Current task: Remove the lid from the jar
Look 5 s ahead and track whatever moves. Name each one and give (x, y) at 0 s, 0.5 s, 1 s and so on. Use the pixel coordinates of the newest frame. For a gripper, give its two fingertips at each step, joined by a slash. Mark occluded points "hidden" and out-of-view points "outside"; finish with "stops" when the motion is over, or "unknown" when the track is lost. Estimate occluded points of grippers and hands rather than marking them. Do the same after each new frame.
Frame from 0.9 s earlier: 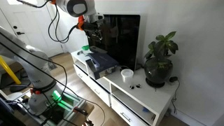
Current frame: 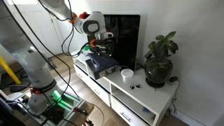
gripper: (110, 58)/(102, 57) (116, 67)/(108, 67) (118, 66)/(110, 66) (123, 69)/(115, 68) (125, 71)/(119, 70) (125, 71)/(122, 71) (125, 70)/(124, 70) (126, 69)/(125, 69) (125, 69)/(124, 69) (125, 70)/(125, 70) (126, 69)/(121, 69)

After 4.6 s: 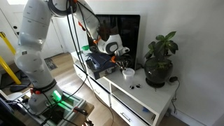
clear plastic lid: (128, 72) (128, 72) (128, 72) (128, 72) (128, 72) (129, 73) (130, 71) (125, 68) (117, 71) (115, 75) (117, 78)
gripper: (125, 70)/(124, 70) (126, 69)/(120, 69) (123, 70)/(121, 70) (125, 70)/(120, 70) (126, 70)/(120, 70) (124, 72)/(123, 71) (125, 71)/(124, 71) (123, 67)/(122, 67) (111, 69)/(110, 69) (111, 76)/(110, 76) (114, 78)/(113, 78)

